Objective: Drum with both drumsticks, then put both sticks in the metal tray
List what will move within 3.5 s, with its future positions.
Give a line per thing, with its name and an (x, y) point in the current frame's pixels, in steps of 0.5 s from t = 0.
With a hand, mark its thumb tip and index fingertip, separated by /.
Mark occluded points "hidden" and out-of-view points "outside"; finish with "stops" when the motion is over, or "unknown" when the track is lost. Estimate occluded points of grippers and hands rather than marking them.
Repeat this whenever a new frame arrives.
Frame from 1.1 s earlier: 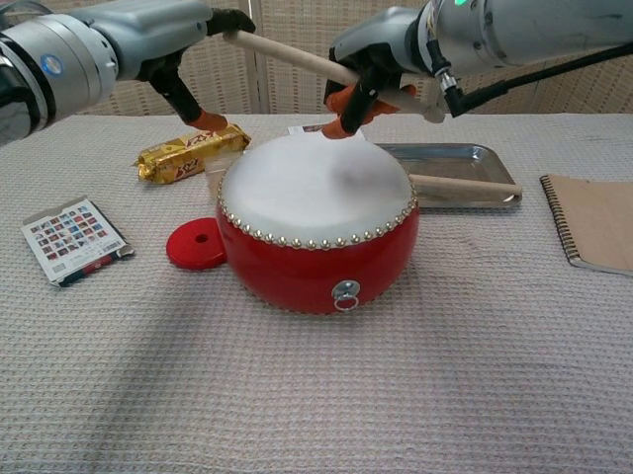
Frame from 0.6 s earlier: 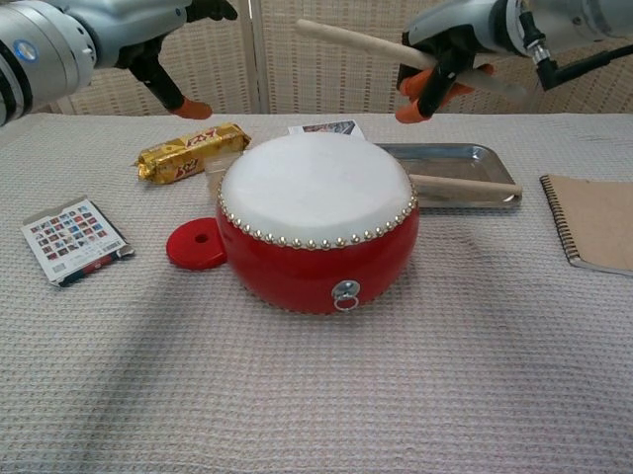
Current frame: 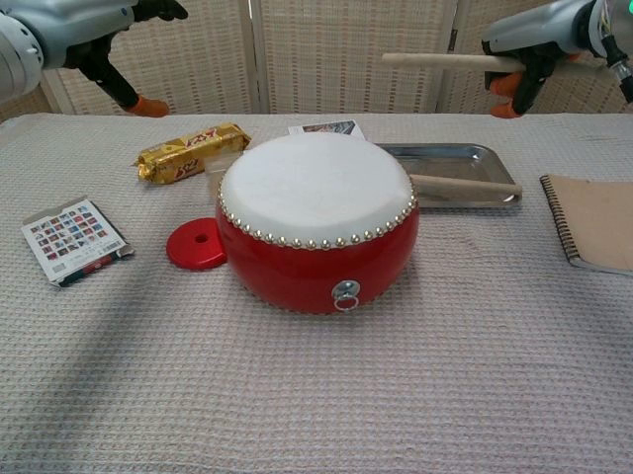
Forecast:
wooden drumstick: (497, 64) (467, 115) (450, 157) (442, 171) (439, 197) stops
left robot hand: (166, 110)/(186, 16) (141, 118)/(158, 26) (123, 123)/(137, 34) (125, 122)/(139, 32) (124, 118)/(139, 27) (90, 108)/(105, 17) outside outside
right robot hand: (493, 112)/(496, 89) (482, 137)/(477, 120) (464, 165)/(455, 149) (480, 175)/(461, 156) (500, 158)/(477, 135) (527, 141)/(506, 118) outside outside

